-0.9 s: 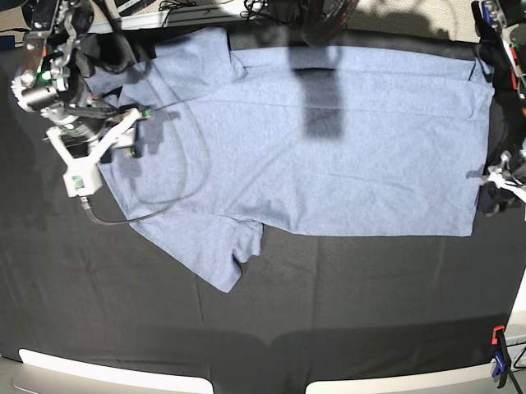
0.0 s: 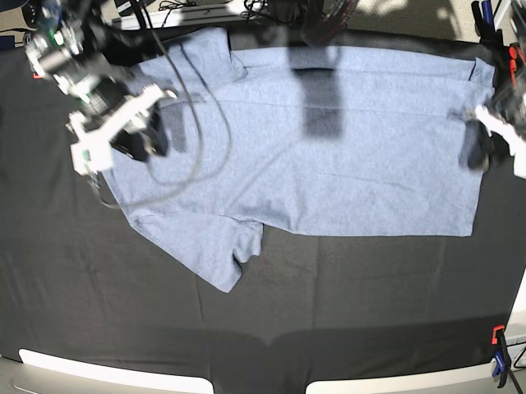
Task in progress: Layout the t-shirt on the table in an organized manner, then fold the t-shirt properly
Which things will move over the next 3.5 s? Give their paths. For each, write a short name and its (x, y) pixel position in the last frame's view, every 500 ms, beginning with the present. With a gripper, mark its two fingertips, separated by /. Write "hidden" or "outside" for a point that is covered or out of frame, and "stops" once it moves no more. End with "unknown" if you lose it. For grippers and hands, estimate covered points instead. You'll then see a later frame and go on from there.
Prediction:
robot's left gripper: (478, 170)/(477, 170) (477, 94)/(475, 94) (467, 7)/(466, 7) outside outside (413, 5)/(411, 5) (367, 9)/(366, 9) (365, 3)/(364, 3)
robot's right gripper: (163, 152)/(148, 157) (115, 93)/(100, 96) outside outside outside outside outside (180, 3)/(169, 3)

